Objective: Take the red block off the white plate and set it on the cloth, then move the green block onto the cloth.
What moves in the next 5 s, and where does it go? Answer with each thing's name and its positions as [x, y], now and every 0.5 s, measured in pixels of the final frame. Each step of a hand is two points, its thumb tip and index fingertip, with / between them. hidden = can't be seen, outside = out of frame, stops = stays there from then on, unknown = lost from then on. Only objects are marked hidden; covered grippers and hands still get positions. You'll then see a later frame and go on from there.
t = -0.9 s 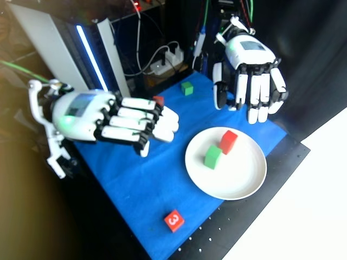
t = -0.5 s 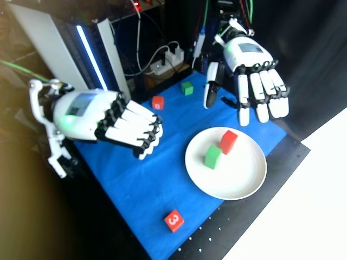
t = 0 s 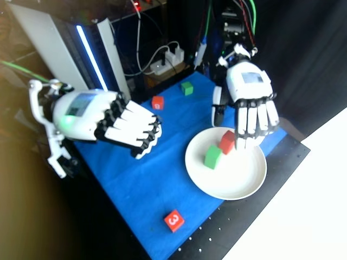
red rectangular block: [228, 142] [228, 142] [227, 142] [228, 140] [229, 120] [216, 94] [199, 86] [192, 92] [187, 99] stops
left robot hand: [143, 115]/[159, 131] [142, 115]/[159, 132] [142, 115]/[158, 132] [142, 115]/[157, 132] [142, 115]/[158, 131] [143, 114]/[159, 129] [144, 114]/[160, 129] [144, 114]/[160, 129] [144, 114]/[160, 129] [143, 115]/[161, 131] [168, 122]/[188, 136]
right robot hand: [215, 126]/[240, 149] [216, 131]/[236, 153] [218, 135]/[233, 153] [221, 135]/[233, 148] [222, 116]/[234, 127] [209, 89]/[219, 100] [193, 80]/[200, 92] [186, 86]/[193, 99] [181, 94]/[189, 107] [181, 89]/[199, 104] [191, 77]/[217, 92]

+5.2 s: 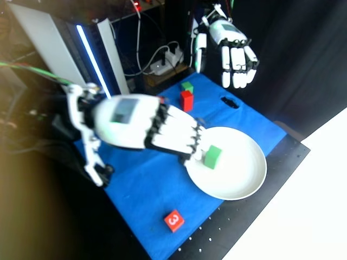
green rectangular block: [213, 157] [213, 157] [213, 157] hidden hidden hidden hidden [177, 136] [155, 127] [145, 127] [142, 131]
left robot hand: [185, 126]/[206, 139] [208, 135]/[228, 146] [216, 138]/[237, 149] [215, 146]/[232, 157] [212, 147]/[227, 157] [209, 148]/[223, 158] [198, 131]/[211, 142] [172, 125]/[184, 134] [150, 117]/[161, 124] [139, 118]/[150, 125] [135, 123]/[149, 130]
right robot hand: [198, 71]/[226, 86] [199, 72]/[223, 86] [198, 72]/[221, 86] [197, 72]/[218, 86] [198, 72]/[219, 85] [198, 72]/[220, 85] [199, 71]/[220, 85] [202, 70]/[223, 83] [204, 69]/[224, 81] stops

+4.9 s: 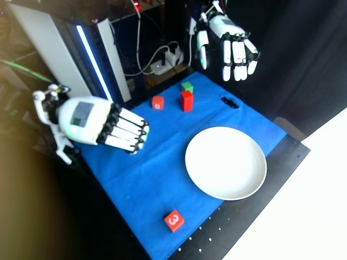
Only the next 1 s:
left robot hand: [136, 123]/[146, 131] [134, 119]/[162, 127] [100, 125]/[136, 137]
right robot hand: [205, 68]/[226, 80] [205, 68]/[226, 80] [211, 62]/[235, 71]

